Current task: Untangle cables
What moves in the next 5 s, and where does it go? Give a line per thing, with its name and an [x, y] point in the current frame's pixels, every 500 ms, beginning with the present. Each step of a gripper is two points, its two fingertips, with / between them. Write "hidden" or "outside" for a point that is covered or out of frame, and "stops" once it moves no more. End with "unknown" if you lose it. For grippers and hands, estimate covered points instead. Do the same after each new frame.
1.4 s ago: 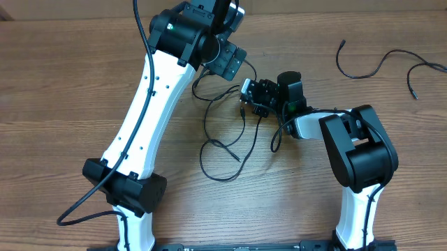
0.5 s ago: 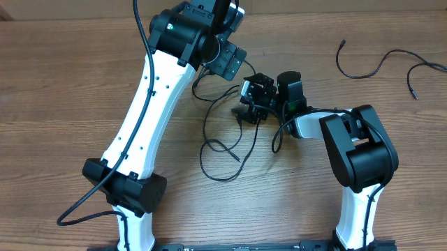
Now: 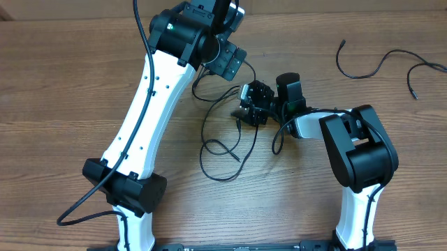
black USB cable: [216, 115] [216, 115] [216, 115] [214, 112] [212, 108] [213, 109] [221, 109] [229, 113] [235, 122] [243, 139] [237, 141]
black USB cable: [230, 133] [230, 133] [230, 133] [231, 133] [231, 132] [230, 135] [229, 137] [232, 139] [233, 145] [230, 165] [226, 162]
robot's right gripper: [234, 112]/[241, 89] [234, 105]/[241, 83] [234, 104]/[241, 84] [238, 95]/[240, 89] [240, 90]/[240, 90] [241, 93]/[241, 93] [249, 92]/[249, 92] [254, 100]/[254, 100] [257, 118]/[257, 118] [272, 156]/[272, 156] [259, 154]/[259, 154]

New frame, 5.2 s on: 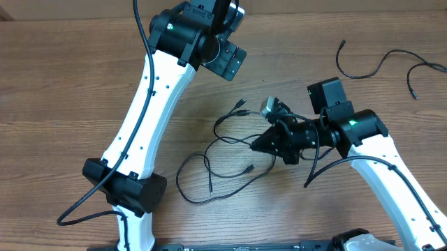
black USB cable: [235, 142] [246, 120] [257, 98] [267, 85] [278, 74] [287, 66] [291, 67] [289, 68] [295, 70] [291, 82] [290, 88]
black USB cable: [225, 161] [233, 150] [241, 140] [246, 130] [250, 121] [255, 115] [258, 117] [257, 117] [259, 118] [257, 124] [258, 125]
robot's left gripper: [199, 44]/[234, 64] [199, 44]/[234, 64] [199, 44]/[234, 64] [199, 44]/[234, 64] [199, 44]/[234, 64] [203, 42]/[237, 61] [247, 56]/[274, 72] [248, 49]/[270, 68] [246, 43]/[263, 64] [237, 27]/[263, 40] [234, 33]/[263, 46]
robot's right gripper: [253, 146]/[253, 146] [257, 89]/[257, 89] [262, 63]/[262, 63] [276, 23]/[276, 23] [293, 4]/[293, 4] [297, 14]/[297, 14] [296, 15]/[296, 15] [285, 24]/[285, 24] [310, 22]/[310, 22] [291, 39]/[291, 39] [286, 47]/[286, 47]

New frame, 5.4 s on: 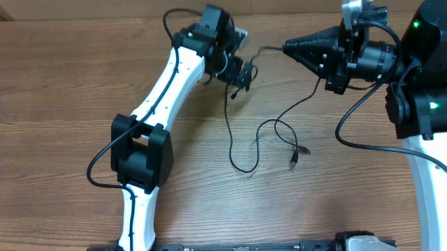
black USB cable: [287, 96] [275, 112] [266, 102] [256, 98] [254, 98] [247, 93] [248, 93] [249, 93] [250, 88] [272, 84] [276, 44]
robot's left gripper: [222, 72]/[249, 82] [205, 85]/[232, 93] [204, 60]/[233, 70] [194, 25]/[229, 43] [182, 24]/[218, 41] [171, 23]/[207, 37] [174, 24]/[209, 39] [172, 27]/[207, 41] [169, 50]/[201, 70] [177, 51]/[205, 75] [177, 54]/[205, 77]
robot's right gripper: [286, 47]/[286, 47] [286, 47]/[286, 47] [288, 51]/[288, 51] [285, 59]/[287, 59] [292, 82]/[311, 75] [291, 113]/[304, 84] [275, 116]/[280, 88] [274, 101]/[274, 101] [274, 79]/[274, 79] [283, 38]/[283, 38] outside

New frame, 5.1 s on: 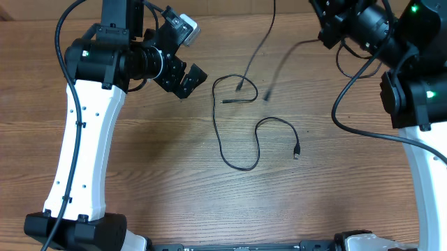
black USB cable: [277, 39] [322, 60] [364, 68] [374, 87] [379, 94] [386, 101] [399, 109] [408, 115] stops
robot's right gripper: outside outside [406, 25]/[406, 25] [394, 27]/[394, 27] [405, 45]/[405, 45] [430, 61]/[430, 61] outside outside outside outside [411, 78]/[434, 92]

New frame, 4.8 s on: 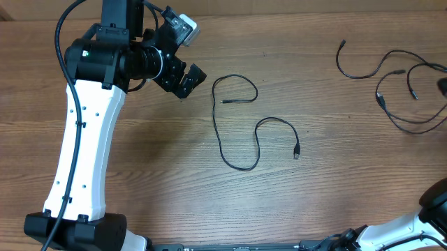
robot's right gripper: [441, 82]/outside [362, 79]/[388, 82] [296, 90]/[319, 81] [249, 124]/[270, 116] [219, 131]/[239, 118] [209, 132]/[228, 119] [201, 128]/[226, 116] [200, 132]/[227, 123] [207, 129]/[222, 124] [212, 126]/[222, 124] [213, 126]/[219, 124]

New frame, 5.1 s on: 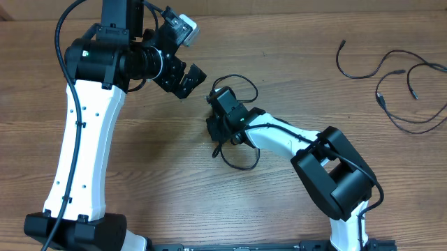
black USB cable: [249, 124] [248, 123] [266, 119] [283, 116] [301, 112] [334, 127] [369, 142] [399, 155] [408, 159] [411, 160] [421, 166]
robot's right gripper: [215, 126]/[218, 125] [215, 126]/[215, 126] [225, 129]/[225, 129] [250, 107]/[250, 107] [311, 97]/[311, 97] [346, 106]/[346, 106] [413, 115]/[413, 115] outside outside outside outside

